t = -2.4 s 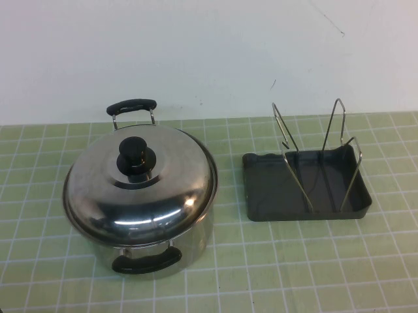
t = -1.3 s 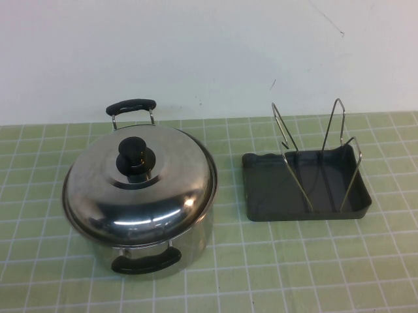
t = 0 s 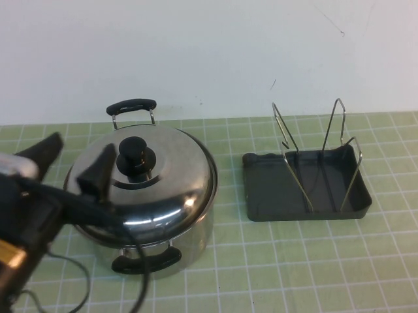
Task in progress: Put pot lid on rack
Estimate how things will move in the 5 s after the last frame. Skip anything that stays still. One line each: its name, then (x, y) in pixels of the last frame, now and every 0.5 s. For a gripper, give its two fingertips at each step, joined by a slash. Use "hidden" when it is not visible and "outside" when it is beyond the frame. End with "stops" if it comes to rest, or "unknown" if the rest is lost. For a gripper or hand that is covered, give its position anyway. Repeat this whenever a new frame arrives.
steel pot lid with black knob: (140, 185) (140, 185) (142, 174) (158, 135) (196, 155) (198, 149) (204, 140) (212, 146) (223, 139) (228, 114) (246, 100)
robot's left gripper: (40, 130)/(87, 135) (106, 126)/(145, 134) (118, 134)/(138, 137) (82, 61)/(97, 57) (133, 87)/(146, 86) (133, 80)/(147, 81) (136, 64)/(151, 66) (147, 71)/(162, 76) (153, 78)/(168, 84) (137, 64)/(164, 72) (79, 34)/(118, 49)
robot's right gripper: outside outside outside outside outside outside (367, 164)/(364, 171) (278, 146)/(282, 159) (214, 127)/(219, 127) (207, 131)/(212, 128) (224, 123)/(231, 118)

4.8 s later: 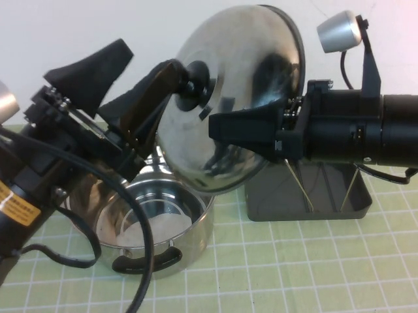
steel pot lid with black knob: (231, 99) (276, 107) (326, 119) (309, 111) (312, 132) (319, 144) stops
black tray with wire rack: (306, 177) (306, 177) (306, 177) (306, 177) (305, 184) (304, 192) stops
robot's left gripper: (105, 38)/(142, 52) (41, 70)/(45, 71) (49, 115)/(49, 115) (49, 117)/(49, 117) (50, 124)/(50, 124) (43, 147)/(43, 147) outside outside stops
robot's right gripper: (213, 123)/(219, 120) (292, 145)/(301, 134) (317, 164)/(325, 154) (296, 153)/(304, 145) (286, 158)/(301, 143) (342, 103)/(360, 87) outside outside outside outside outside

